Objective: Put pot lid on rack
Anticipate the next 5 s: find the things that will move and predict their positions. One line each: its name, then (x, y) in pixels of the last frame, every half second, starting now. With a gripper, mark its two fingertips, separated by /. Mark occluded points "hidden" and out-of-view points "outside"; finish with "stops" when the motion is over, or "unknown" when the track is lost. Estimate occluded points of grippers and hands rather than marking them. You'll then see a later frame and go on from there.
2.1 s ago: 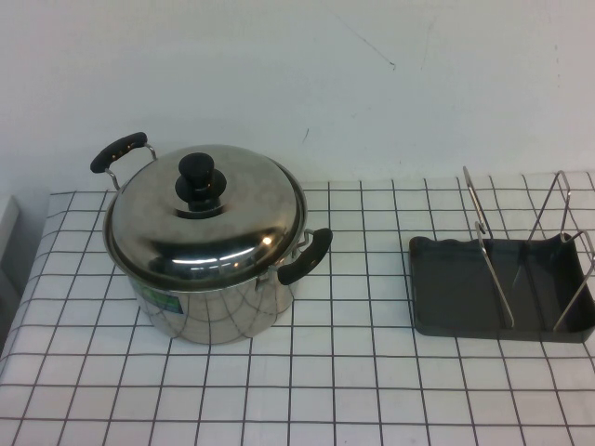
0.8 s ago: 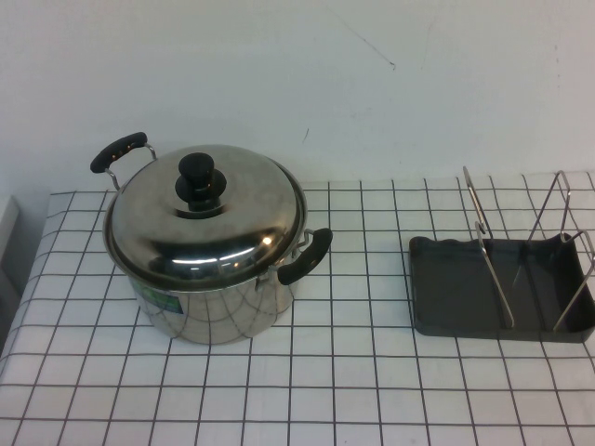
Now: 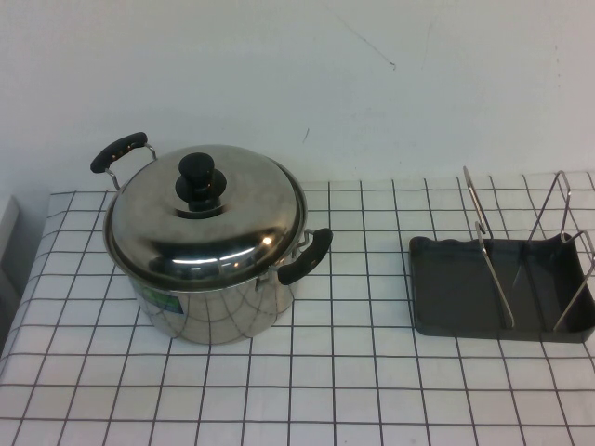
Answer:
steel pot lid with black knob: (205, 212) (205, 212) (205, 212) (205, 212) (205, 212) (205, 212) (205, 212) (205, 212) (211, 210) (339, 192) (477, 178)
robot's left gripper: outside outside outside outside (48, 242)/(49, 242) (108, 171)/(125, 174) (170, 154)/(208, 162) (207, 159)/(238, 167) (220, 147)/(244, 154) (275, 62)/(297, 70) (481, 71)/(507, 85)

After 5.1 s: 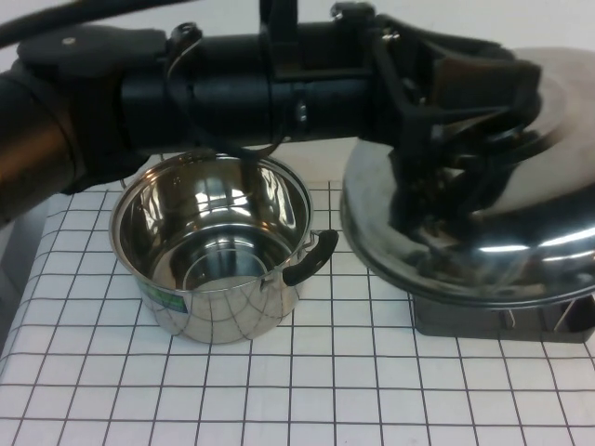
steel pot lid with black knob: (508, 177) (581, 243) (592, 261) hidden (581, 139) (551, 166) (533, 199) (525, 215) stops
robot's left gripper: (508, 55)/(537, 69) outside outside outside (374, 207)/(375, 207) (346, 224)/(346, 225) (347, 215)/(347, 215) (347, 215)/(347, 215) (329, 228)/(329, 228) (247, 243)/(247, 243) (101, 255)/(101, 255)
robot's right gripper: outside outside outside outside outside (539, 169)/(543, 169) (515, 204)/(520, 202) (498, 222)/(507, 218) (523, 204)/(554, 195) outside outside

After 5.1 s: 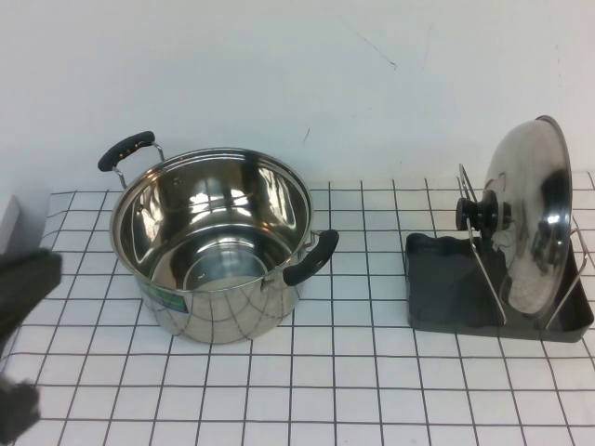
robot's left gripper: (76, 263)/(77, 263) (60, 387)/(61, 387) (67, 402)/(67, 402) (66, 407)/(66, 407) outside outside stops

